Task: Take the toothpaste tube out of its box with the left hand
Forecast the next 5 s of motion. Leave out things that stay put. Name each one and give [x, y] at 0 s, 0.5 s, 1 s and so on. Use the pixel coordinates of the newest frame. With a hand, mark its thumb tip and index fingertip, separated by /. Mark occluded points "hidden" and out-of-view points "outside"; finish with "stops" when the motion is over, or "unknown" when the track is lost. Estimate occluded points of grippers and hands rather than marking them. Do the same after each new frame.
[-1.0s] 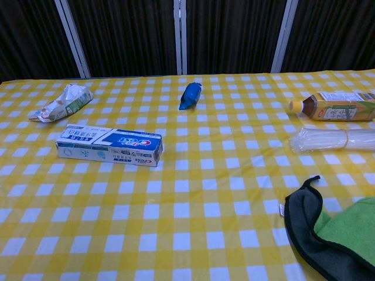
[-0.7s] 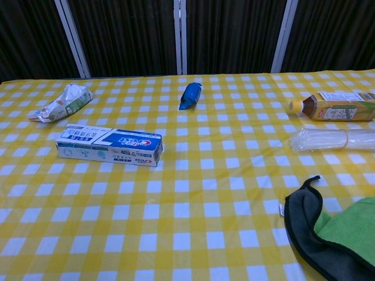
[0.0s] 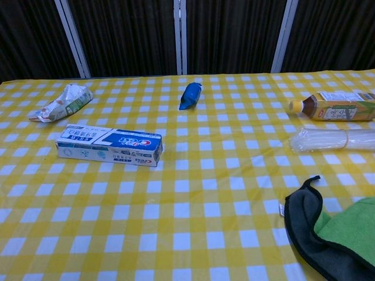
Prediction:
blue and white Crest toothpaste box: [109, 145] [109, 145] [109, 145] [109, 145] [112, 144] [119, 132] [128, 99] [149, 61] [168, 24] [172, 10] [174, 1]
blue and silver toothpaste tube: hidden hidden hidden hidden hidden hidden hidden hidden hidden [180, 46] [208, 109]
left five-fingered robot hand: outside [21, 138]/[59, 80] [84, 157]/[122, 113] [106, 163]/[137, 125] [122, 162]/[144, 131] [133, 145]/[149, 118] [141, 111]/[157, 81] [160, 68]/[169, 32] [177, 19]/[176, 0] [178, 0]/[178, 0] outside

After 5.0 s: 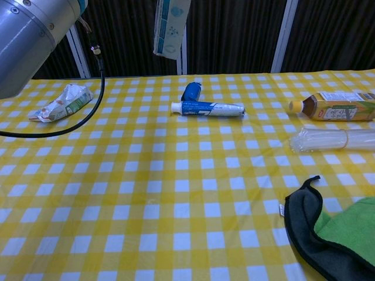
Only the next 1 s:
blue and white Crest toothpaste box: [174, 1] [107, 78] [116, 171]
left five-fingered robot hand: outside [105, 88]/[110, 39] [45, 146]/[68, 80]

